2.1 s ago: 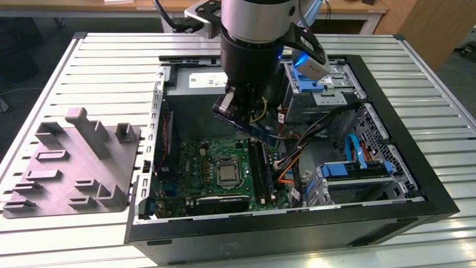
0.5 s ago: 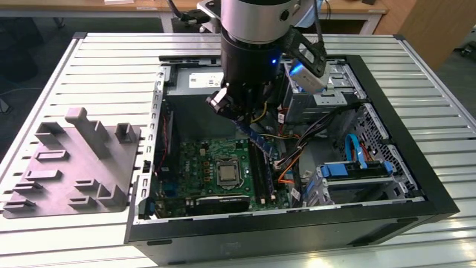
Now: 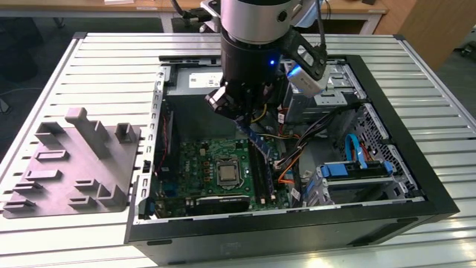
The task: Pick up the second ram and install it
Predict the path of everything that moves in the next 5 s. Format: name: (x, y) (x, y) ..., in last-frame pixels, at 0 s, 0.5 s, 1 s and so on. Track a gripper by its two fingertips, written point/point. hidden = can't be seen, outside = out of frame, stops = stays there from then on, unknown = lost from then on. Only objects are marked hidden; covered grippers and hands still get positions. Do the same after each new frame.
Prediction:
blue RAM stick: (254, 139) (254, 141) (253, 143) (253, 144) (252, 146) (250, 146) (249, 147) (248, 147) (249, 148) (251, 149) (252, 150)

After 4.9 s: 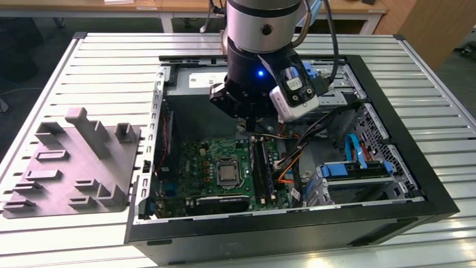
blue RAM stick: (252, 150) (252, 151) (253, 152) (252, 154) (252, 156) (252, 157) (251, 159) (251, 160) (251, 161) (253, 162) (255, 163)
gripper: (252, 132)/(251, 132) (252, 134)/(251, 134) (252, 136)/(251, 136) (252, 138)/(251, 138) (252, 138)/(251, 139) (251, 139)/(250, 139) (251, 141)/(250, 141) (251, 144)/(250, 144) (251, 146)/(250, 146) (254, 147)/(253, 147) (256, 148)/(255, 148)

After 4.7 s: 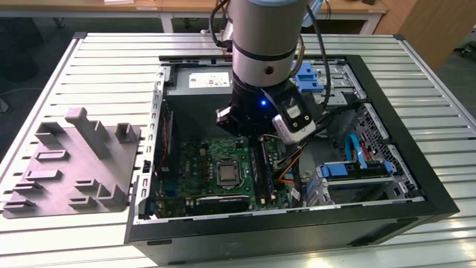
blue RAM stick: (254, 162) (256, 164) (257, 165) (258, 167) (259, 169) (260, 170) (261, 171) stops
gripper: (255, 147)/(254, 147) (256, 149)/(255, 149) (258, 151)/(257, 151) (259, 153)/(258, 153) (260, 155)/(259, 155) (261, 157)/(260, 157) (262, 158)/(261, 158) stops

